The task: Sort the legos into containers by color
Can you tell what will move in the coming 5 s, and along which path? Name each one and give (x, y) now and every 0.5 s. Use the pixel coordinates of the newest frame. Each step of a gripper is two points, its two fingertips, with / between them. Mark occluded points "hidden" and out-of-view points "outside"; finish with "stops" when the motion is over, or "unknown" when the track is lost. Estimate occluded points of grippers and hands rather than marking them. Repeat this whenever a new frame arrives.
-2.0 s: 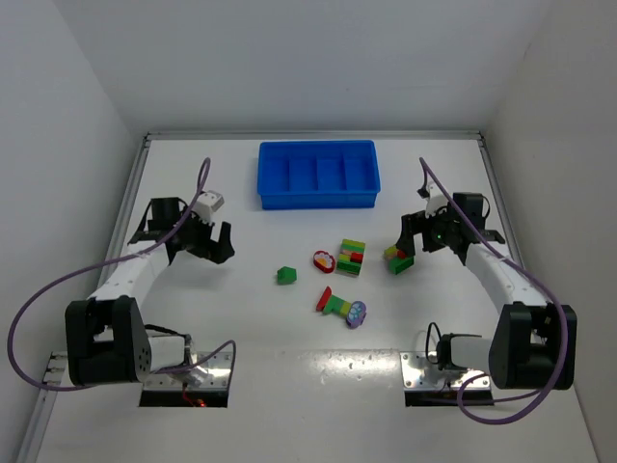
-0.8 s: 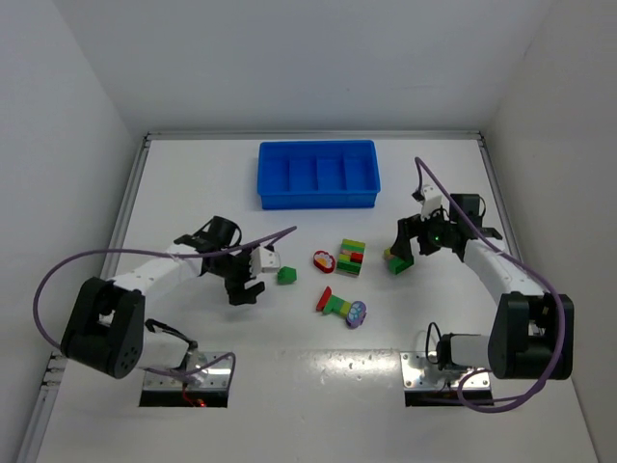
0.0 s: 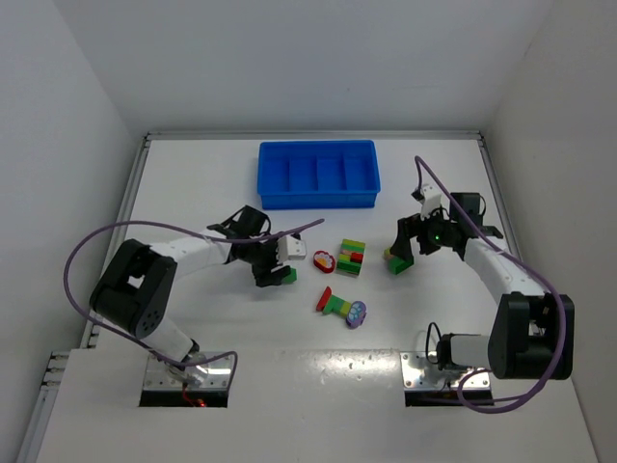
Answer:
green lego brick: (283, 276) (285, 274) (296, 268) (314, 254) (319, 248) (318, 248) (305, 231) (272, 176) (271, 176) (275, 185) (277, 188)
green lego brick: (290, 275) (292, 273) (303, 267) (322, 255) (327, 250) (327, 250) (332, 246) (339, 221) (323, 159) hidden hidden
robot's left gripper: (280, 263)/(281, 284) (285, 269)/(285, 279) (296, 265)/(296, 274) (320, 250)/(318, 257) (321, 248)/(319, 255) (321, 250)/(319, 257) (300, 235)/(300, 241) (267, 171)/(275, 177) (268, 169)/(276, 174) (260, 168)/(283, 179) (222, 133)/(251, 140)
robot's right gripper: (391, 250)/(416, 239) (391, 250)/(416, 239) (373, 253)/(387, 236) (345, 251)/(346, 229) (330, 262)/(328, 242) (322, 256)/(322, 249) (333, 256)/(333, 248) (336, 227)/(340, 219) (318, 151)/(325, 145) (293, 147)/(300, 143) (274, 161)/(281, 157)

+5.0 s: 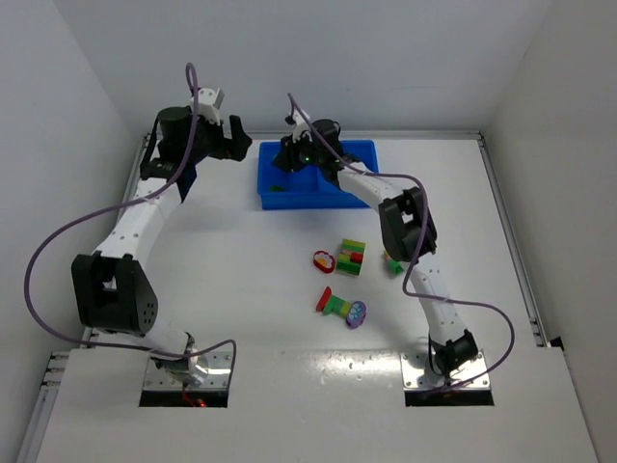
robot's left gripper: (222, 133)/(251, 140) (222, 144)/(250, 151) (227, 168)/(253, 175) (283, 217)/(296, 238) (312, 252)/(310, 279) (322, 249)/(316, 275) (329, 252)/(325, 274) (327, 254)/(324, 269) (311, 165)/(320, 181) (305, 148)/(317, 159) (294, 148)/(306, 157)
robot's right gripper: (274, 161)/(281, 157) (268, 166)/(284, 157) (268, 163)/(288, 151) (373, 170)/(400, 155) (395, 230)/(420, 215) (401, 228)/(425, 217) (406, 229)/(430, 220) (406, 232)/(428, 223) (403, 232)/(424, 225) stops

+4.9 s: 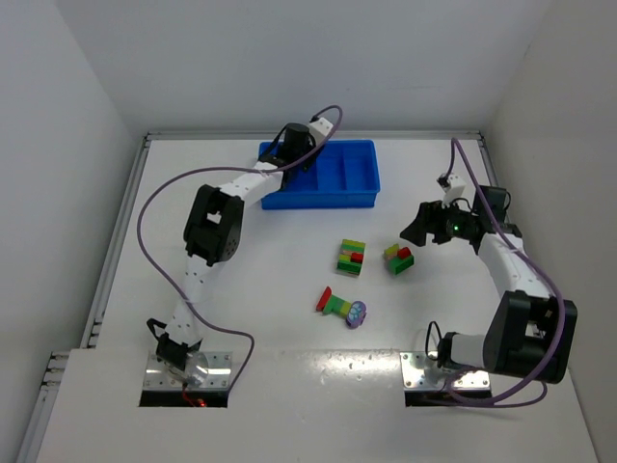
robot's left gripper: (293, 147)/(306, 157) (295, 152)/(307, 161) (292, 155)/(309, 166) (286, 143)/(305, 155) (302, 164)/(315, 184) (298, 243)/(306, 263) (315, 278)/(313, 308) (342, 297)/(332, 318) (345, 297)/(335, 317) (345, 298)/(336, 315) (341, 303)/(335, 315)
robot's right gripper: (401, 233)/(422, 228) (400, 235)/(421, 231) (400, 236)/(420, 231) (400, 236)/(420, 231) (398, 240)/(416, 232) (401, 250)/(420, 243) (403, 259)/(422, 246) stops

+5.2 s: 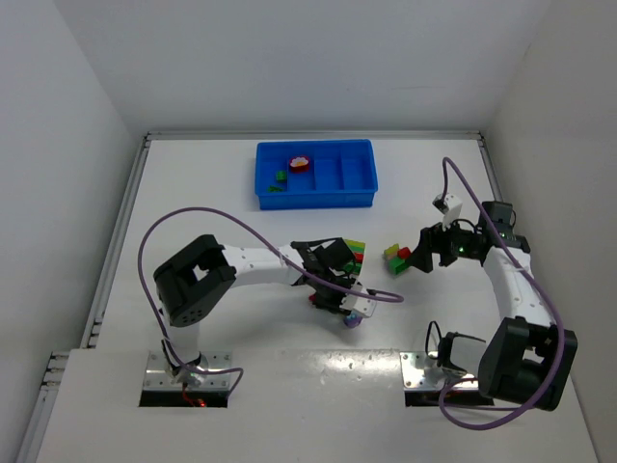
lime lego brick: hidden hidden hidden hidden hidden hidden (360, 214) (383, 192) (383, 200) (382, 201) (378, 201)
purple oval flower lego: (355, 314) (338, 276) (333, 263) (335, 255) (343, 250) (355, 235) (371, 214) (395, 193) (395, 202) (394, 203) (390, 203)
robot's left gripper: (341, 303)/(336, 313) (323, 270)/(323, 281) (311, 257)/(314, 268) (314, 252)/(317, 263) (322, 249)/(326, 260) (315, 254)/(319, 265) (296, 232)/(303, 241) (284, 141)/(294, 145) (269, 163)/(278, 166) (272, 163)/(281, 166) (265, 155)/(285, 161)
robot's right gripper: (406, 260)/(425, 248) (393, 258)/(406, 248) (365, 246)/(366, 243) (347, 257)/(345, 261) (341, 255)/(340, 257) (357, 241)/(356, 242) (370, 225)/(370, 224) (390, 204)/(397, 200) (390, 210)/(398, 207) stops

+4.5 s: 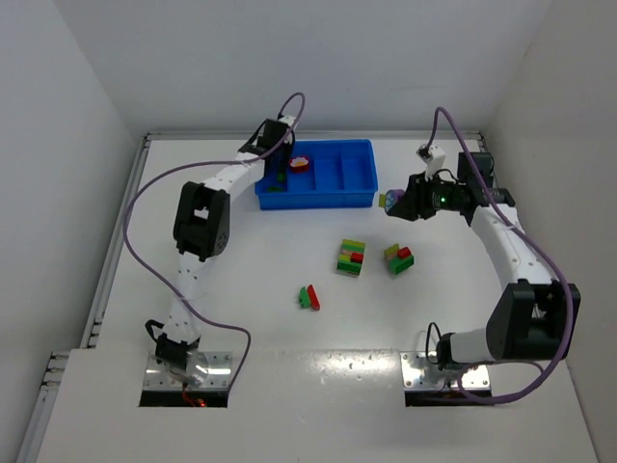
lime lego brick: (383, 201) (378, 201) (367, 204) (350, 210) (345, 214) (340, 219) (336, 224) (323, 218) (317, 207) stops
purple oval flower lego: (394, 203) (390, 203) (380, 205) (363, 210) (358, 213) (355, 216) (363, 205) (369, 167) (357, 138) hidden hidden
robot's left gripper: (272, 162)/(281, 165) (265, 155)/(285, 161) (289, 144)/(305, 155) (319, 205)/(322, 213) (340, 221)/(339, 231) (345, 221)/(344, 227) (337, 234)/(337, 239) (324, 219)/(328, 226) (315, 208)/(321, 215) stops
robot's right gripper: (390, 211)/(397, 208) (389, 213)/(396, 210) (377, 211)/(381, 208) (361, 218)/(360, 215) (359, 223)/(357, 220) (354, 228)/(352, 224) (370, 216)/(369, 213) (367, 168)/(372, 166) (352, 149)/(360, 147) (352, 155)/(361, 151) (353, 157)/(368, 151)

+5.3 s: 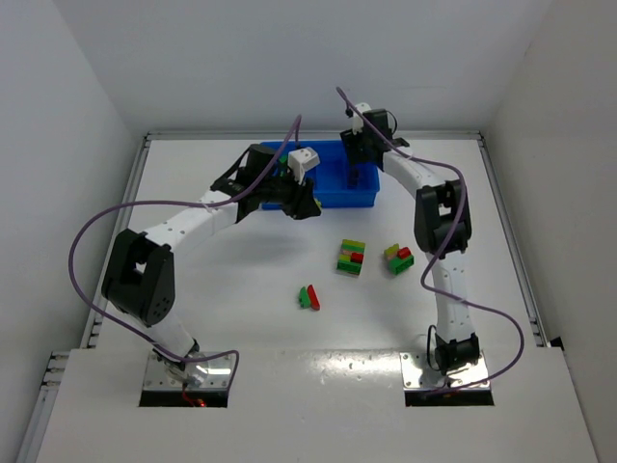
red and green lego pair: (309, 297) (309, 297) (309, 297) (309, 297) (309, 297) (309, 297) (309, 297) (310, 298) (310, 299) (313, 292) (323, 273)
lime lego brick: (316, 204) (327, 160) hidden hidden (331, 161) stops
robot's left gripper: (314, 205)/(320, 211) (321, 161)/(329, 167) (323, 165)/(331, 170) (317, 156)/(336, 165) (314, 154)/(329, 166) (283, 258)/(287, 281) (293, 286)/(296, 310) (300, 285)/(306, 309) (303, 291)/(308, 313) (308, 292)/(312, 307) (322, 257)/(328, 273)
robot's right gripper: (350, 157)/(367, 151) (398, 147)/(425, 142) (410, 197)/(436, 194) (406, 200)/(430, 198) (393, 214)/(414, 208) (378, 248)/(391, 241) (378, 249)/(391, 242) (378, 252)/(391, 245) (377, 253)/(390, 246) (377, 254)/(390, 247) (355, 255)/(359, 256)

